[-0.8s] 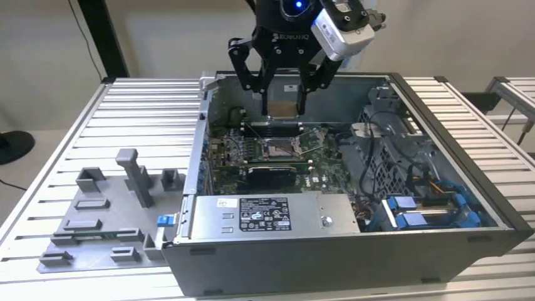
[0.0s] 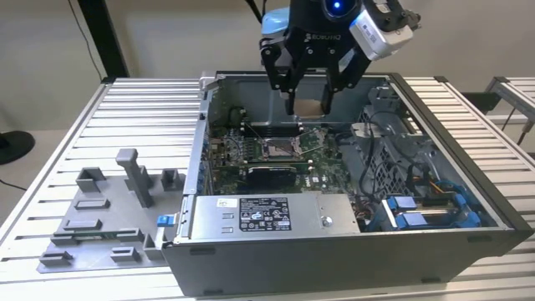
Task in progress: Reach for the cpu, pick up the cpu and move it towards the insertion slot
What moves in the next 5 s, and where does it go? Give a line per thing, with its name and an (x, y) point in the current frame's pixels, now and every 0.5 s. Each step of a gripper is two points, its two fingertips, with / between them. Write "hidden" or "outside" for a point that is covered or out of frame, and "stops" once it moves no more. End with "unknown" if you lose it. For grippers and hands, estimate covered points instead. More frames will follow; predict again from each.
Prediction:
square cpu chip: (308, 108) (315, 108) (315, 106) (311, 102) (305, 96) (299, 91) (295, 85) (293, 81) (290, 78) (287, 75) (284, 74)
black two-finger gripper: (290, 114)/(325, 114) (297, 113)/(331, 113) (298, 111)/(332, 111) (295, 106)/(329, 106) (288, 101)/(322, 101) (283, 96)/(315, 96) (279, 89)/(311, 89) (278, 84)/(308, 84) (275, 81)/(305, 81) (273, 78)/(302, 78) (270, 77)/(298, 77)

